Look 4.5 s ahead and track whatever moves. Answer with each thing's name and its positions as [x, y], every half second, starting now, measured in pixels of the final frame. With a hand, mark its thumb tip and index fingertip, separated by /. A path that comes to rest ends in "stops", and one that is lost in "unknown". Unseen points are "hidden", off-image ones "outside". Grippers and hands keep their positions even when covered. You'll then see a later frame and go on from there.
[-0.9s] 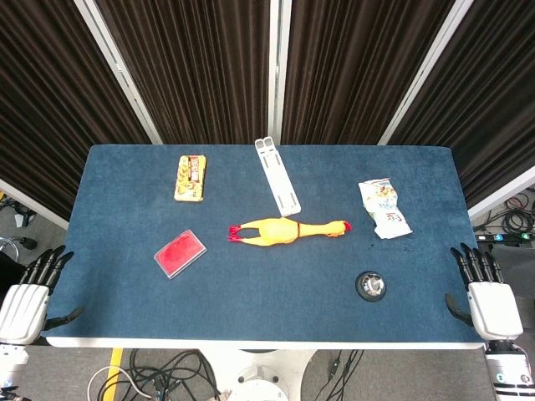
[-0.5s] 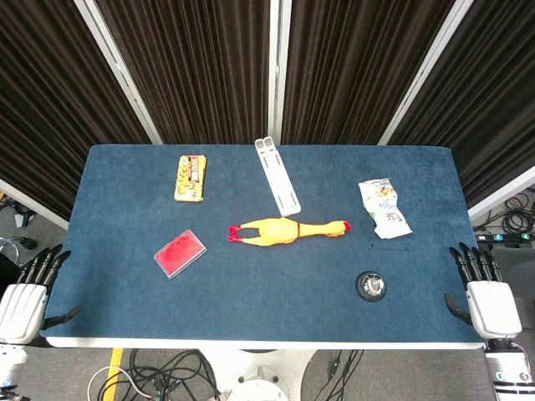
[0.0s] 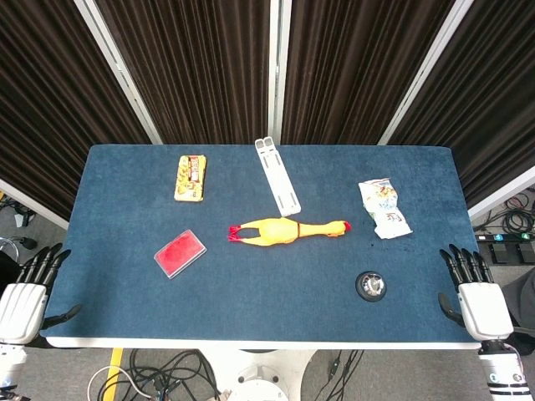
right robot hand: [441, 294]/[441, 251] [423, 306]/[411, 264] [406, 316]/[387, 278] [398, 319]/[379, 283] [398, 318]/[379, 283] [397, 317]/[377, 278] [397, 315]/[377, 277] [396, 318]/[377, 280] [421, 303]/[411, 263] [436, 293]/[431, 253]

